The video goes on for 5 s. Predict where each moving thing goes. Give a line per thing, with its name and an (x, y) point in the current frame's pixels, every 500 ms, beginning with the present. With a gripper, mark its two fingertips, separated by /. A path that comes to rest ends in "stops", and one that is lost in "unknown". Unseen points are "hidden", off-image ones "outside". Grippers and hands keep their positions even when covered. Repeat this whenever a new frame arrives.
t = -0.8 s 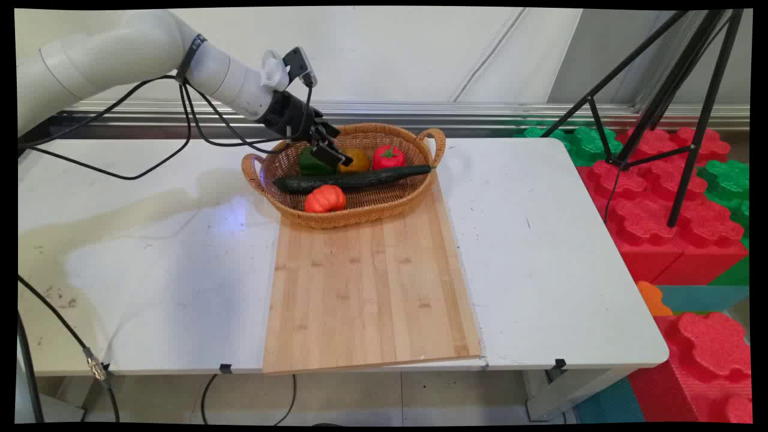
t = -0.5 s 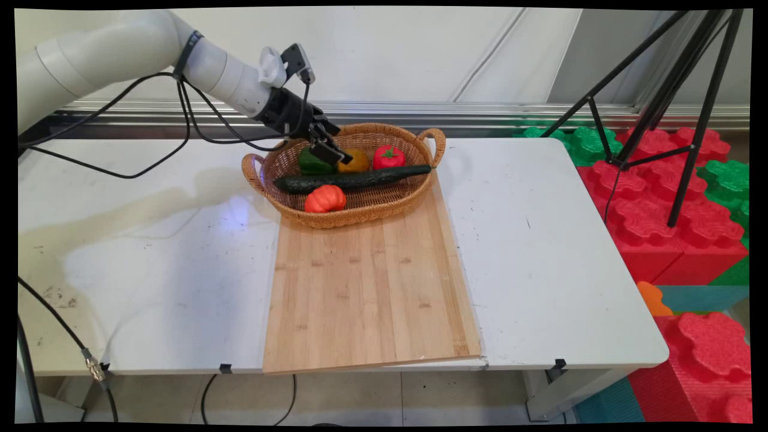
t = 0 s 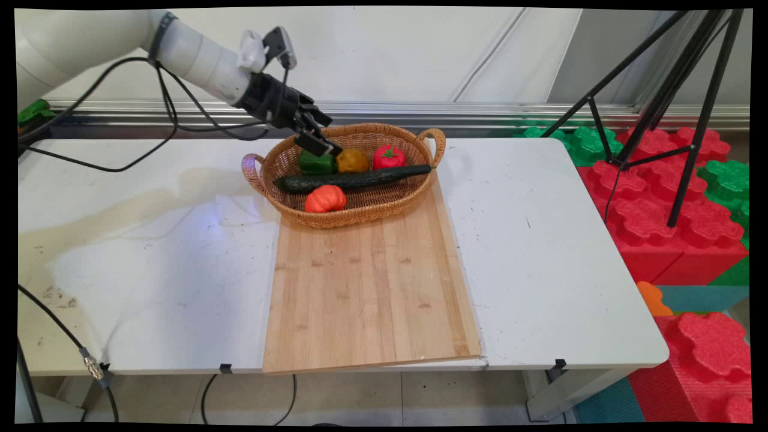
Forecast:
black two-finger gripper: (338, 151)/(330, 121) (318, 142)/(313, 110) (319, 144)/(315, 110) (321, 146)/(318, 111) (323, 149)/(322, 112) (343, 164)/(344, 128) (354, 177)/(357, 142) (361, 188)/(365, 154) (367, 196)/(371, 167) (370, 191)/(372, 172) (373, 178)/(373, 162)

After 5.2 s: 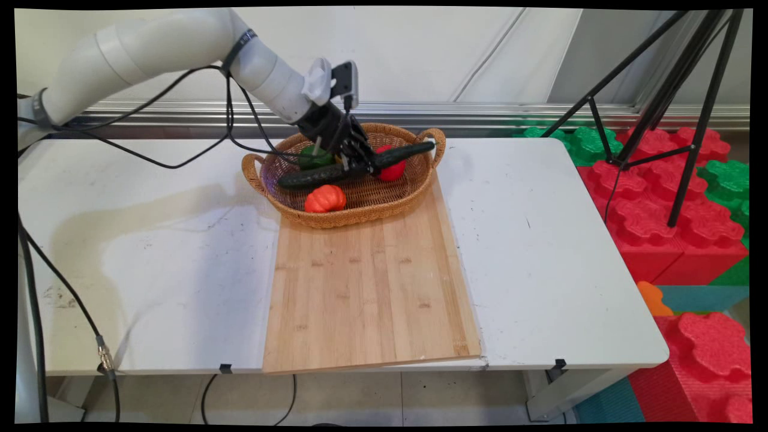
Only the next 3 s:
long dark green cucumber: (354, 168) (349, 146) (342, 157) (335, 184) (328, 211) (336, 233) (341, 246)
black two-finger gripper: (374, 172)/(373, 156) (372, 149)/(371, 134) (366, 160)/(366, 144) (360, 188)/(360, 172) (353, 216)/(354, 199) (362, 239)/(362, 222) (367, 253)/(367, 236)

